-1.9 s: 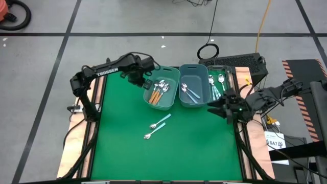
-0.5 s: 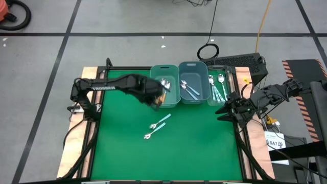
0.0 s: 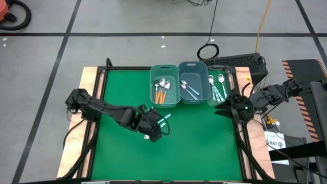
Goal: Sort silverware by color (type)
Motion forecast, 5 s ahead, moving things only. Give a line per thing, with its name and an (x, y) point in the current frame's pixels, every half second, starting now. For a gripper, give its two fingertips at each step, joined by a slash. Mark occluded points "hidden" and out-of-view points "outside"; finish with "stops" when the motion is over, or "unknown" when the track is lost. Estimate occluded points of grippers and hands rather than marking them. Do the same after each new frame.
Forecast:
spoon with light blue handle: (154, 131) (154, 131) (154, 131) (155, 131) (156, 132) (165, 132) (177, 128) (183, 123) (185, 124) (185, 126) (185, 127)
robot's left gripper: (156, 118)/(159, 124) (152, 128)/(155, 132) (151, 126)/(156, 132) (153, 131)/(157, 137) (156, 131)/(157, 133) (163, 133)/(163, 134) (174, 129)/(175, 130) (180, 123)/(180, 124) (181, 125)/(181, 126) stops
robot's right gripper: (214, 113)/(214, 109) (207, 112)/(207, 108) (199, 114)/(199, 111) (198, 114)/(198, 111) (198, 114)/(198, 111) (193, 118)/(194, 115) (194, 123)/(194, 117) (199, 124)/(198, 116) (197, 126)/(197, 115) (190, 129)/(190, 122) (188, 128)/(188, 126)

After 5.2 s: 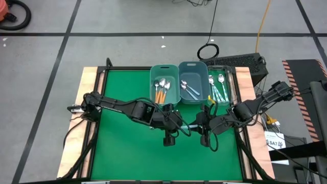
spoon with light blue handle: (185, 127) (185, 127) (185, 124) (190, 109) (200, 96) (200, 92) (199, 92) (199, 91) (196, 89) (194, 87) (190, 86)
robot's left gripper: (181, 127)/(181, 128) (181, 121)/(182, 129) (183, 113)/(185, 121) (182, 99)/(185, 107) (182, 94)/(185, 102) (181, 99)/(185, 106) (182, 103)/(186, 110) (180, 103)/(184, 110) (179, 101)/(183, 108) (177, 101)/(181, 108) (170, 98)/(175, 105)
robot's right gripper: (188, 128)/(188, 126) (188, 127)/(188, 125) (189, 127)/(189, 125) (194, 111)/(194, 109) (207, 98)/(208, 97) (206, 96)/(207, 95) (201, 100)/(203, 99) (206, 92)/(207, 91) (208, 80)/(210, 79) (198, 78)/(200, 77) (191, 81)/(193, 80)

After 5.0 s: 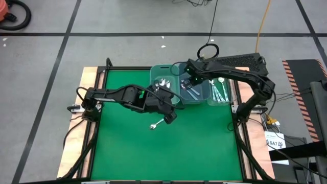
spoon with light blue handle: (160, 122) (160, 122) hidden (160, 122) (160, 122) (160, 122) (161, 122) (162, 124) (166, 127) (172, 127) (180, 126)
robot's left gripper: (170, 98)/(175, 105) (157, 93)/(163, 99) (158, 115)/(160, 120) (155, 122)/(158, 128) (158, 120)/(163, 126) (158, 120)/(162, 125) (159, 122)/(162, 126) (161, 126)/(162, 127) (164, 130)/(164, 130) (172, 128)/(173, 128) (179, 127)/(179, 127)
robot's right gripper: (191, 81)/(193, 80) (191, 86)/(195, 84) (196, 83)/(202, 80) (200, 98)/(204, 94) (198, 105)/(202, 99) (198, 105)/(202, 99) (198, 106)/(202, 101) (198, 107)/(202, 101) (198, 107)/(202, 101) (198, 111)/(201, 104) (201, 123)/(203, 116)

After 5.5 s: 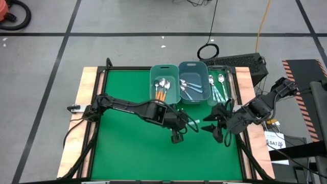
spoon with light blue handle: (187, 125) (188, 126) (188, 128) (188, 128) (188, 128) (188, 128) (190, 126) (197, 108) (203, 90) (198, 87) (197, 88)
robot's left gripper: (183, 125)/(183, 126) (183, 127)/(183, 127) (184, 128)/(184, 128) (184, 128)/(184, 129) (183, 128)/(184, 129) (182, 122)/(185, 131) (184, 117)/(187, 127) (184, 116)/(187, 127) (184, 113)/(187, 123) (183, 105)/(187, 115) (182, 99)/(186, 108)
robot's right gripper: (202, 128)/(203, 121) (200, 129)/(201, 118) (195, 132)/(197, 122) (195, 129)/(196, 124) (195, 128)/(195, 126) (195, 128)/(196, 126) (198, 127)/(198, 125) (205, 111)/(206, 109) (209, 92)/(211, 91) (204, 82)/(205, 81) (201, 83)/(202, 82)

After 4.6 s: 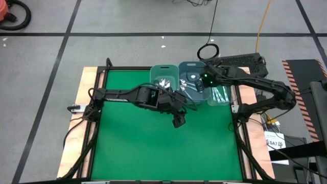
robot's left gripper: (183, 104)/(187, 113) (182, 98)/(186, 107) (178, 98)/(182, 107) (168, 98)/(171, 108) (172, 96)/(175, 106) (177, 96)/(179, 104) (169, 103)/(169, 103) (163, 104)/(163, 104) (175, 120)/(175, 120) (148, 107)/(148, 107) (141, 106)/(141, 106)
robot's right gripper: (203, 81)/(204, 80) (202, 84)/(203, 84) (199, 85)/(202, 84) (194, 81)/(199, 79) (196, 83)/(199, 79) (201, 86)/(202, 84) (206, 92)/(206, 92) (216, 94)/(216, 94) (219, 103)/(219, 103) (218, 106)/(218, 106) (206, 111)/(206, 111)

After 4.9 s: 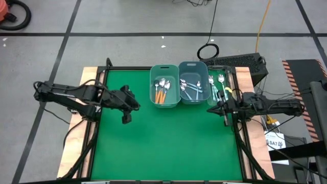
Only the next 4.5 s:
robot's left gripper: (141, 105)/(141, 106) (133, 103)/(133, 103) (125, 103)/(125, 103) (127, 107)/(127, 108) (128, 109)/(128, 109) stops

